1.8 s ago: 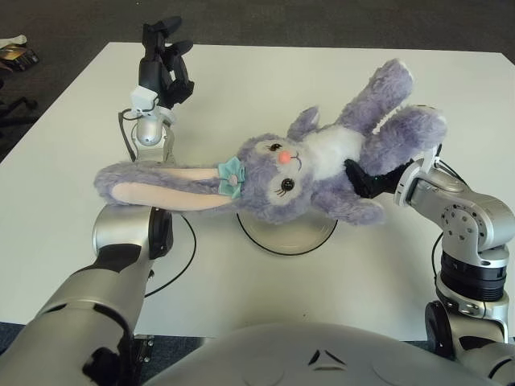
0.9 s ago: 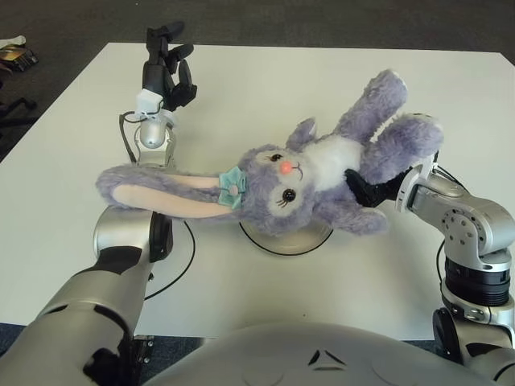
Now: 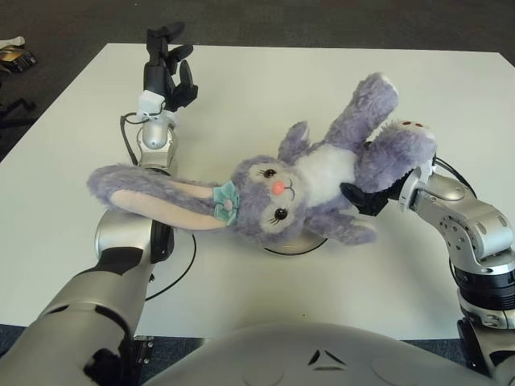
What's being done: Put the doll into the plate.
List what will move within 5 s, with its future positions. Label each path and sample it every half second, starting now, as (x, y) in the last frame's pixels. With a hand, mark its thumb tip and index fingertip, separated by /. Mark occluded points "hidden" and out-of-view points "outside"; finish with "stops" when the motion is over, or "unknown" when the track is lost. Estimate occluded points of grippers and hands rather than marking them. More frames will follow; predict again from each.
round black-rimmed plate: (289, 211) (296, 213) (299, 209) stops
left robot hand: (183, 61)/(183, 26) (187, 64)/(186, 29) (185, 64)/(184, 30) (187, 65)/(186, 31) (189, 66)/(189, 35) (189, 65)/(189, 35) (189, 65)/(188, 35) (191, 65)/(190, 36) stops
right robot hand: (341, 185)/(334, 148) (343, 195)/(317, 148) (343, 203)/(312, 151) (340, 204)/(312, 147) (338, 202)/(314, 136) (338, 201)/(312, 133) (339, 200)/(312, 132) (340, 200)/(314, 129) (340, 203)/(318, 124) (340, 205)/(320, 115) (343, 202)/(328, 110)

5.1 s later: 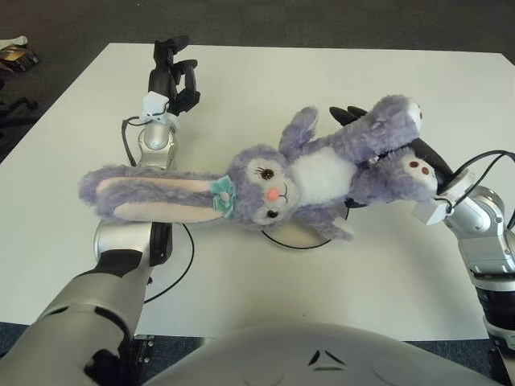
purple plush rabbit doll: (290, 179) (294, 168) (291, 162) (288, 159) (290, 164) (293, 174) (297, 182) (299, 186) stops
left robot hand: (189, 68)/(188, 39) (192, 68)/(191, 37) (193, 68)/(192, 37) (194, 69)/(194, 37) (196, 69)/(196, 39) (196, 69)/(197, 39) (196, 69)/(198, 40) (196, 70)/(199, 41) (196, 70)/(200, 41) (197, 70)/(202, 42) (202, 74)/(207, 51)
right robot hand: (344, 202)/(330, 109) (352, 183)/(352, 93) (353, 172)/(365, 81) (355, 164)/(375, 74) (362, 166)/(377, 80) (391, 158)/(380, 72) (404, 149)/(389, 63) (400, 142)/(401, 59) (406, 141)/(407, 63) (397, 136)/(412, 60) (398, 115)/(414, 68)

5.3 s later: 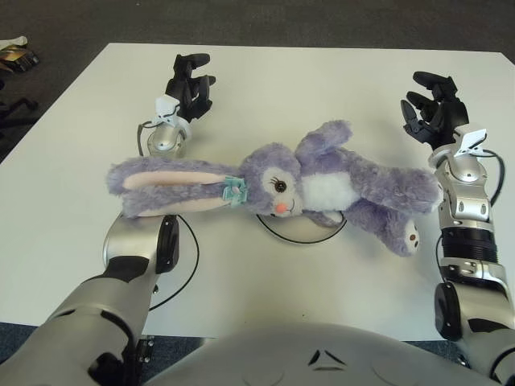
left robot hand: (205, 76)/(210, 58) (210, 82)/(217, 68) (215, 87)/(223, 79) (221, 95)/(229, 91) (226, 107)/(232, 101) (229, 120)/(234, 112) (227, 122)/(234, 113) (225, 122)/(231, 112) (224, 122)/(228, 113) (224, 123)/(227, 115) (225, 124)/(229, 118)
right robot hand: (402, 101)/(414, 76) (397, 116)/(404, 89) (387, 130)/(393, 101) (369, 146)/(381, 116) (364, 154)/(377, 125) (358, 150)/(373, 129) (360, 152)/(373, 133) (362, 153)/(373, 136) (363, 154)/(373, 138) (365, 154)/(374, 138) (367, 154)/(377, 140)

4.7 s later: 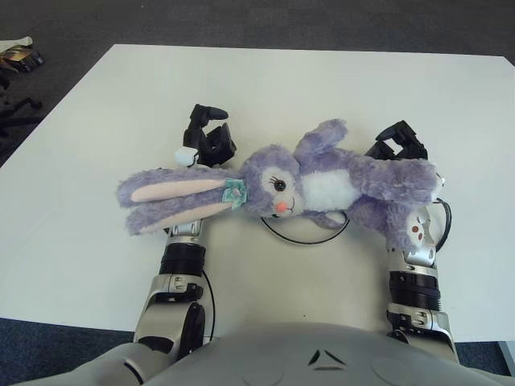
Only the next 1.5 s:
purple plush rabbit doll: (299, 187) (295, 187) (291, 185) (288, 185)

